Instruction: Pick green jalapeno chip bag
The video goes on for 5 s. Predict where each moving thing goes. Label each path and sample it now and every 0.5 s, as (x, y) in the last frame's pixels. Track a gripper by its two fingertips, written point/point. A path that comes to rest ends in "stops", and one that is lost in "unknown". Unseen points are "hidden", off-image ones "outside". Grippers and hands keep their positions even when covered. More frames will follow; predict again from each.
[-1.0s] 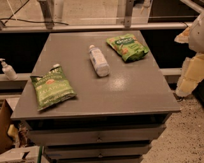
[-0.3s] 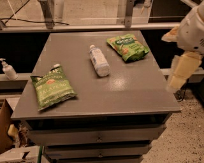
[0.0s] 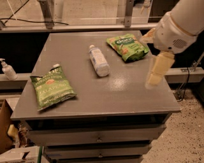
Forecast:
green jalapeno chip bag: (52, 88) (52, 88) (52, 88) (52, 88) (52, 88) (52, 88) (52, 88) (52, 88) (52, 88) (51, 87) (50, 83)
robot gripper: (141, 40)/(149, 87) (118, 46)/(127, 92) (99, 55)/(111, 103) (100, 56)/(112, 105) (98, 63)/(107, 110) (89, 63)/(92, 108) (80, 64)/(77, 107) (75, 66)/(67, 108) (71, 70)/(59, 111) (63, 77)/(55, 103) (60, 77)/(52, 95)

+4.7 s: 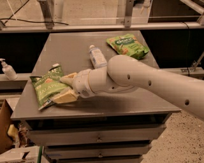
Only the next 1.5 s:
green jalapeno chip bag: (51, 87) (49, 81) (48, 76) (47, 72)
robot gripper: (61, 79)/(53, 100) (59, 76)/(52, 92) (58, 72)/(51, 85) (57, 70)/(50, 80)

